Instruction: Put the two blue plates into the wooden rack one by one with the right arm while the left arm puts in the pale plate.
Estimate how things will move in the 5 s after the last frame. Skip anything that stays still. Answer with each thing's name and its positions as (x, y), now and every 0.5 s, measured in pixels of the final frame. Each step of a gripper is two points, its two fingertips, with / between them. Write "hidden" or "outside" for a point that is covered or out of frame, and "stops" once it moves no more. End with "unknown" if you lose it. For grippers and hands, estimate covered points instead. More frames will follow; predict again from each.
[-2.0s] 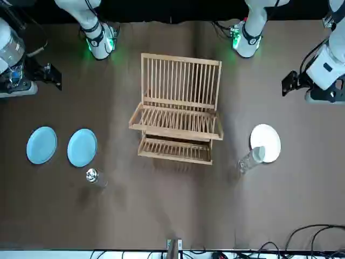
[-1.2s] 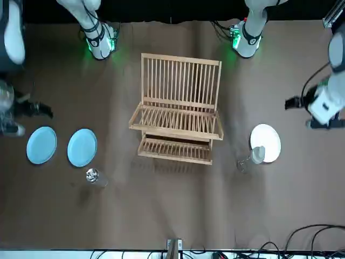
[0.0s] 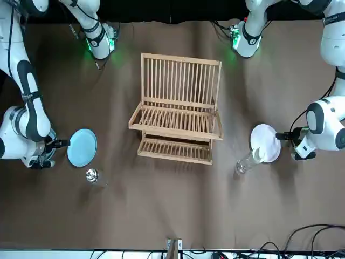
blue plate: (82, 147) (81, 147) (82, 146) (86, 140) (84, 115) (92, 82) (114, 78) (137, 75) (157, 73) (156, 85) (156, 89)
pale pink plate: (265, 143) (267, 141) (266, 135) (265, 110) (244, 79) (221, 81) (213, 85) (206, 89) (199, 92) stops
left gripper: (70, 142)/(69, 145) (70, 142)/(69, 144) (72, 142)/(71, 144) (75, 139)/(73, 141) (72, 115)/(71, 117) (76, 81)/(75, 83) (100, 74)/(99, 76) (123, 67)/(122, 70) (143, 61)/(142, 65) (144, 63)/(143, 75) (133, 70)/(131, 85)
right gripper: (276, 135)/(278, 138) (278, 137)/(280, 139) (278, 132)/(280, 134) (280, 107)/(281, 110) (260, 78)/(260, 81) (236, 78)/(237, 81) (228, 82)/(229, 86) (220, 86)/(221, 91) (217, 91)/(218, 98) (245, 107)/(247, 113) (269, 110)/(271, 108)

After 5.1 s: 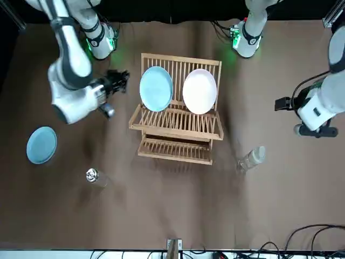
blue plate: (42, 145) (42, 145) (42, 145) (42, 145) (42, 145) (42, 145) (45, 130) (50, 112) (59, 84) (77, 64) (97, 54)
left gripper: (128, 73)/(126, 87) (77, 100)/(73, 106) (46, 131)/(43, 133) (32, 138)/(29, 139) (32, 139)/(30, 140) (32, 142)/(30, 143) (35, 130)/(33, 131) (38, 114)/(36, 116) (44, 88)/(42, 91) (62, 67)/(60, 69) (80, 56)/(80, 59)
right gripper: (275, 110)/(277, 104) (281, 105)/(284, 101) (292, 94)/(295, 91) (287, 90)/(290, 87) (286, 91)/(289, 89) stops

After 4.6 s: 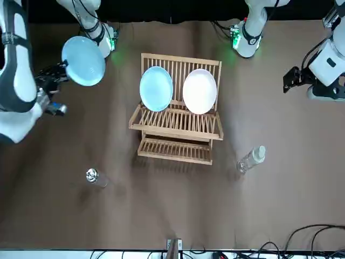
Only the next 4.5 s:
blue plate: (84, 61) (100, 52) (124, 60) (140, 68) (150, 73) (156, 82) (157, 89) stops
left gripper: (67, 63)/(66, 66) (84, 54)/(83, 57) (108, 59)/(107, 62) (124, 64)/(124, 67) (135, 69)/(134, 71) (141, 70)/(140, 79) (132, 79)/(130, 94) (107, 98)/(104, 108) (83, 109)/(81, 112) (61, 94)/(60, 91)

